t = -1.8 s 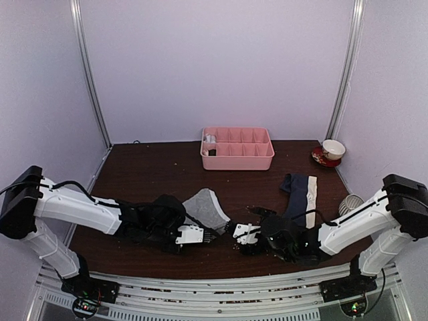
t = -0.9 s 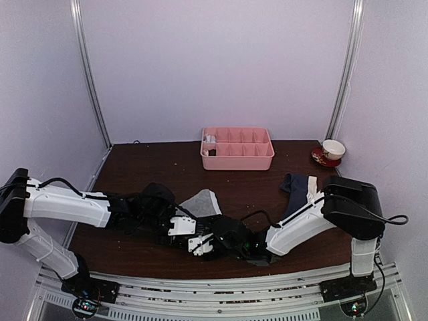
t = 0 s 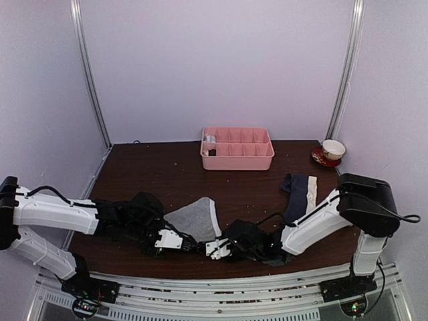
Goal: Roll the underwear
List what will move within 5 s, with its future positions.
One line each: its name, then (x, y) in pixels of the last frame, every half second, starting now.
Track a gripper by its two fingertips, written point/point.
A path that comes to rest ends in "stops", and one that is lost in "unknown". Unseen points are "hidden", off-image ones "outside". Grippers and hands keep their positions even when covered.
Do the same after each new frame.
grey underwear with white waistband: (191, 223) (184, 231) (180, 247) (181, 251) (186, 247) (194, 242) (205, 238) (210, 235) (209, 233) stops
left gripper: (163, 251)/(164, 245) (150, 258)/(153, 250) (143, 268)/(148, 252) (150, 272)/(158, 251) (160, 276)/(171, 255) (169, 271)/(178, 253) (177, 254)/(183, 239) (175, 238)/(182, 212) (181, 252)/(189, 223) (189, 267)/(198, 239) (193, 266)/(200, 238)
right gripper: (224, 259)/(221, 242) (217, 259)/(215, 250) (207, 260)/(209, 255) (205, 251)/(209, 251) (211, 244)/(216, 246) (221, 242)/(226, 245) (231, 243)/(236, 246) stops

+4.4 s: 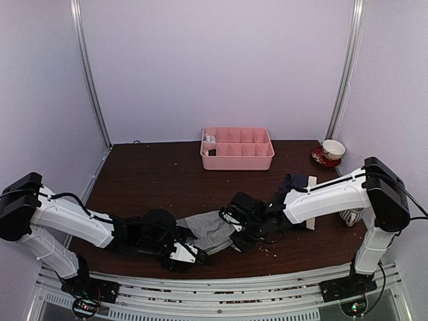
grey underwear with white waistband: (208, 232) (208, 232) (208, 231) (208, 231) (208, 231) (207, 231) (205, 231) (203, 230) (202, 230) (200, 237) (196, 245)
left gripper: (189, 267)/(197, 239) (192, 266)/(199, 238) (196, 265)/(202, 237) (195, 265)/(200, 241) (187, 266)/(190, 250) (176, 260)/(177, 253) (171, 259)/(172, 253) (167, 259)/(169, 253) (166, 258)/(167, 253) (159, 259)/(162, 253) (152, 261)/(156, 253)
right gripper: (234, 243)/(239, 247) (234, 243)/(239, 247) (234, 243)/(239, 246) (234, 243)/(239, 246) (235, 243)/(239, 247) (232, 263)/(237, 265) (235, 265)/(238, 264) (235, 267)/(238, 263) (231, 269)/(234, 264) (226, 270)/(230, 267) (220, 260)/(225, 261)

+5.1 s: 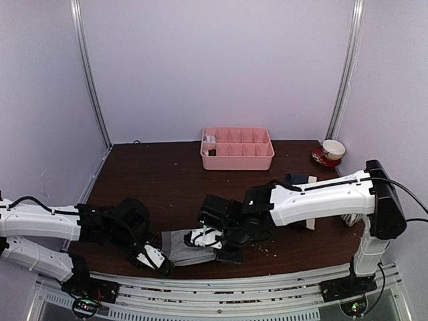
grey underwear with white waistband: (195, 246) (197, 238) (200, 230) (203, 222) (204, 218) (205, 214) (205, 214) (205, 214) (207, 211) (208, 207) (209, 206)
left gripper: (151, 261)/(155, 253) (157, 247)/(161, 242) (163, 236)/(166, 232) (168, 226)/(171, 223) (170, 224)/(173, 221) (162, 224)/(167, 223) (169, 230)/(176, 229) (179, 230)/(185, 227) (179, 214)/(183, 211) (180, 212)/(185, 210) (181, 210)/(185, 208)
right gripper: (219, 257)/(224, 259) (218, 240)/(223, 240) (219, 229)/(224, 228) (221, 221)/(225, 220) (222, 218)/(227, 217) (223, 215)/(228, 213) (223, 214)/(228, 213) (223, 214)/(228, 213) (223, 214)/(228, 213) (226, 206)/(232, 206) (220, 198)/(234, 203)

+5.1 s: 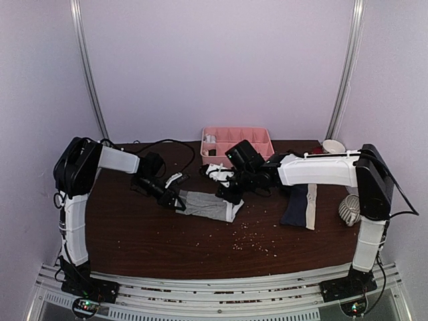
left gripper: (181, 210)/(185, 208) (181, 210)/(185, 208) (182, 208)/(186, 206) (182, 205)/(186, 202) (181, 203)/(185, 200) (180, 203)/(184, 201) (179, 204)/(184, 201) (179, 204)/(184, 201) (177, 209)/(181, 206) (175, 209)/(180, 206) (176, 201)/(181, 199)
right gripper: (218, 196)/(233, 203) (213, 201)/(226, 209) (219, 202)/(228, 209) (221, 200)/(231, 207) (217, 199)/(229, 205) (213, 202)/(226, 207) (214, 203)/(225, 208) (215, 204)/(225, 208) (218, 207)/(226, 209) (219, 207)/(226, 209) (221, 202)/(227, 205)

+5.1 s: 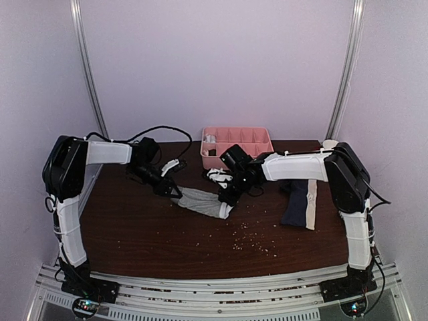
grey underwear with white waistband: (203, 203) (204, 199) (205, 196) (205, 195) (209, 195) (209, 195) (209, 194) (210, 191) stops
left gripper: (177, 198)/(182, 196) (181, 195)/(186, 193) (182, 194)/(188, 191) (177, 192)/(183, 188) (173, 185)/(182, 180) (178, 186)/(187, 183) (181, 193)/(190, 190) (184, 190)/(192, 187) (185, 187)/(191, 185) (183, 187)/(191, 184) (177, 176)/(187, 172)
right gripper: (221, 201)/(228, 204) (225, 196)/(231, 200) (225, 196)/(231, 199) (224, 192)/(232, 197) (226, 177)/(235, 187) (220, 184)/(228, 194) (215, 190)/(223, 198) (221, 188)/(228, 196) (222, 188)/(229, 196) (221, 190)/(229, 197) (223, 182)/(230, 190)

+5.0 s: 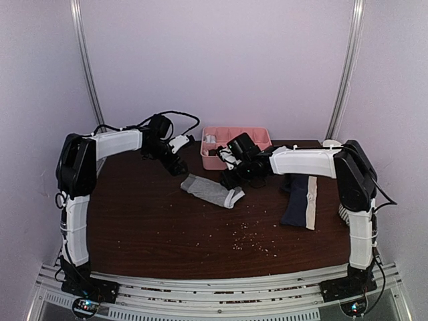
grey underwear with white waistband: (212, 191) (212, 191) (206, 200) (202, 204) (200, 204) (198, 205) (198, 205) (199, 206) (198, 217) stops
left gripper: (178, 176)/(187, 171) (169, 186)/(180, 182) (165, 191)/(178, 188) (162, 198)/(176, 194) (158, 205)/(173, 201) (154, 211)/(171, 208) (153, 215)/(170, 211) (153, 219)/(170, 213) (158, 244)/(169, 221) (169, 253)/(177, 230) (179, 258)/(186, 237)
right gripper: (222, 182)/(229, 189) (231, 189)/(236, 194) (218, 216)/(225, 219) (211, 229)/(219, 231) (208, 233)/(216, 236) (205, 238)/(213, 242) (205, 236)/(212, 239) (205, 232)/(211, 234) (199, 238)/(205, 239) stops

